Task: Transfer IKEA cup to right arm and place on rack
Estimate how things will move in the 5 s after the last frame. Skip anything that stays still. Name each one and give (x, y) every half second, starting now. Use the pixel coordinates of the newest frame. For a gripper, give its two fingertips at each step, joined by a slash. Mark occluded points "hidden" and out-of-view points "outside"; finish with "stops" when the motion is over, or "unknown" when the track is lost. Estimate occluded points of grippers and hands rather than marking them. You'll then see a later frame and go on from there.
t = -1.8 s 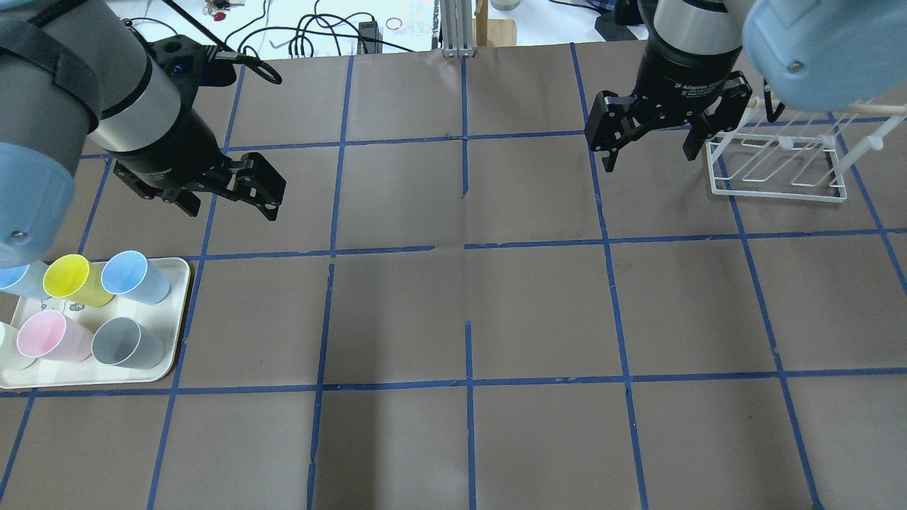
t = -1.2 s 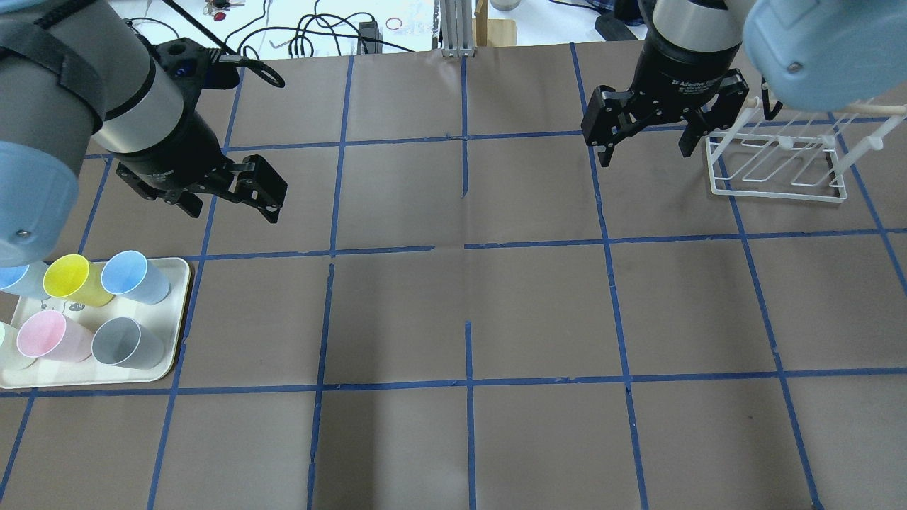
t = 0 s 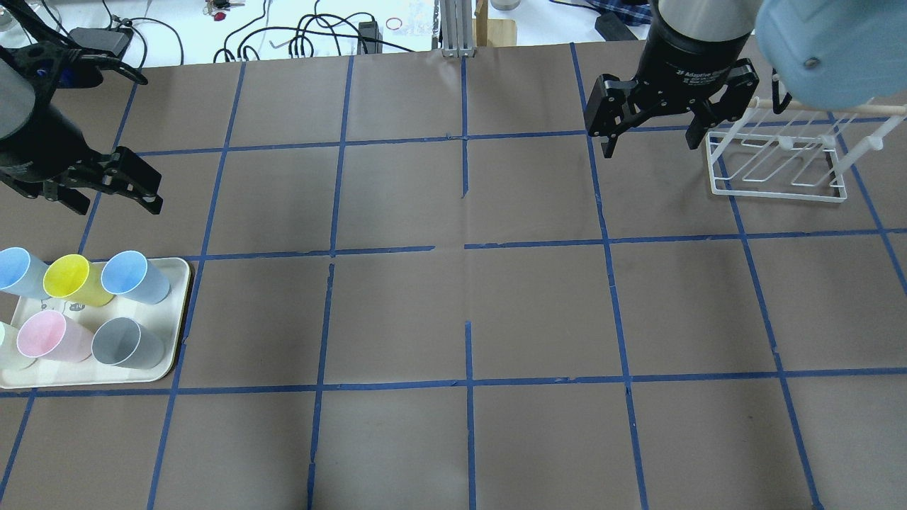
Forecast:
light blue cup: (136, 278) (136, 278) (136, 278) (136, 278) (136, 278) (136, 278) (136, 278) (136, 278) (137, 275) (147, 228) (215, 154)
robot's left gripper: (88, 209)/(156, 208) (47, 207)/(105, 217) (56, 226)/(103, 243) (81, 239)/(116, 255) (90, 251)/(122, 265) (95, 258)/(122, 270) (101, 262)/(127, 273) (109, 267)/(127, 275) (117, 267)/(118, 268) (121, 227)/(121, 228) (188, 162)/(189, 161)
robot's right gripper: (610, 152)/(687, 144) (607, 151)/(683, 144) (606, 151)/(682, 145) (605, 140)/(681, 134) (601, 138)/(677, 132) (621, 144)/(696, 136) (697, 128)/(769, 119) (759, 122)/(817, 124) (715, 91)/(747, 130) (650, 30)/(660, 104) outside/(565, 83)

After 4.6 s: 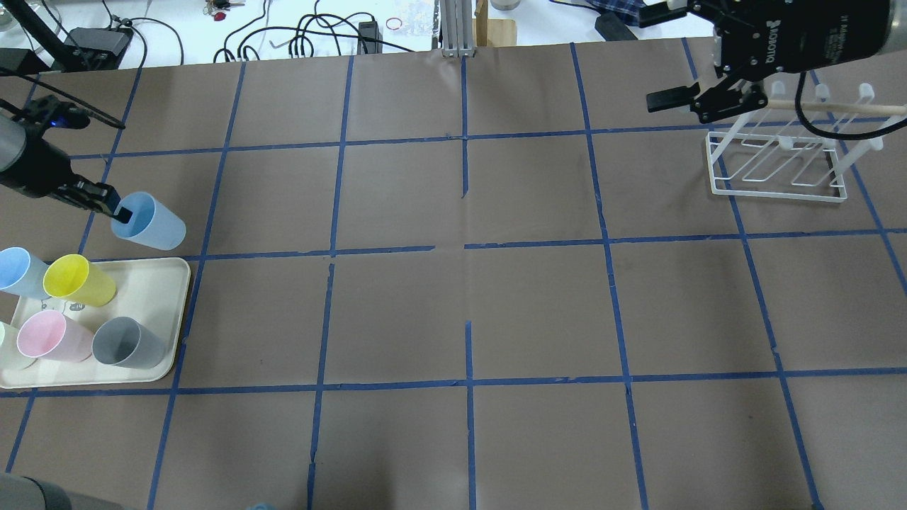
light blue cup: (149, 221) (226, 143) (312, 73) (384, 15) (414, 11) (452, 28) (466, 27) (470, 27) stops
robot's left gripper: (127, 218)/(128, 218) (199, 154)/(200, 153) (289, 93)/(290, 91) (364, 42)/(364, 40) (405, 38)/(404, 36) (436, 71)/(435, 69) (449, 69)/(449, 67) (452, 69)/(451, 67) (452, 68)/(452, 66) (453, 67)/(452, 64) (452, 82)/(446, 44)
robot's right gripper: (637, 23)/(646, 101) outside/(556, 78) outside/(532, 67) outside/(531, 69) outside/(531, 70) outside/(529, 58) outside/(523, 61) outside/(496, 71) outside/(494, 68) outside/(488, 51) outside/(489, 45)

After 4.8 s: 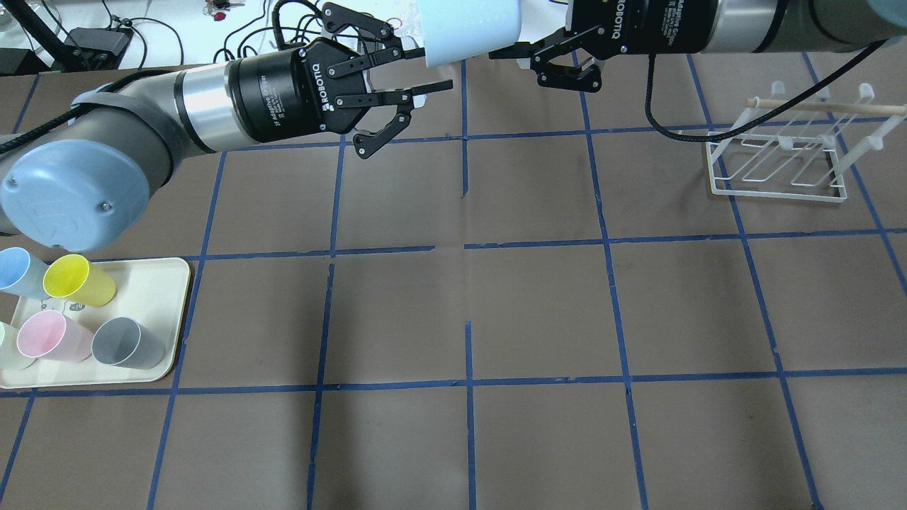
light blue cup: (472, 23) (474, 16) (488, 43) (559, 136) (672, 124) (770, 106) (799, 102) (797, 113) (791, 123) (772, 151) (771, 158)
robot's left gripper: (453, 71)/(451, 58) (424, 105)/(405, 9) (372, 156)/(378, 75) (304, 190)/(341, 138) (228, 198)/(289, 178) (215, 207)/(284, 199) (234, 212)/(305, 206) (210, 202)/(279, 197) stops
robot's right gripper: outside/(489, 46) outside/(491, 40) (500, 4)/(514, 63) (552, 103)/(585, 134) (652, 126)/(696, 131) (758, 88)/(807, 81) (782, 89)/(829, 84) (781, 99)/(826, 95) (774, 109)/(819, 106) (765, 108)/(825, 103) (763, 97)/(829, 92)

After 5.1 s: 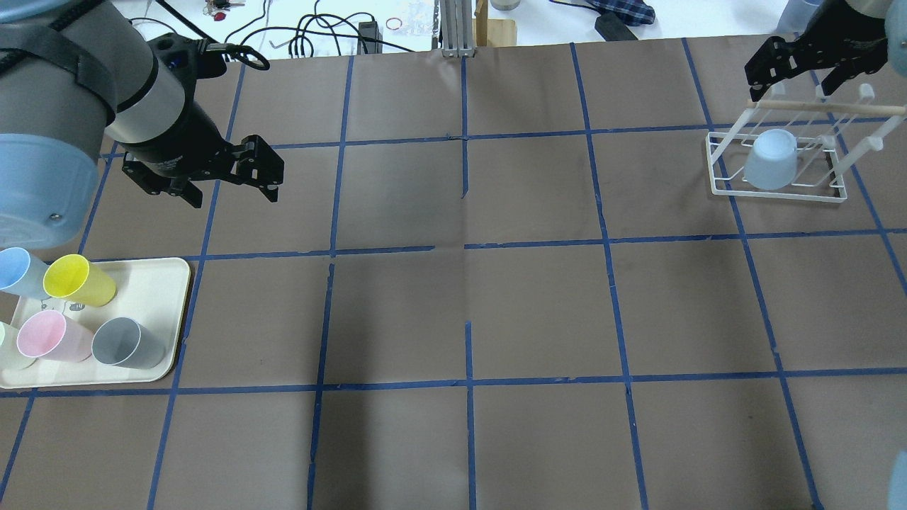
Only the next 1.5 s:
robot's right gripper: (756, 95)/(822, 89) (664, 94)/(735, 88) (594, 114)/(668, 111) (590, 129)/(663, 126)

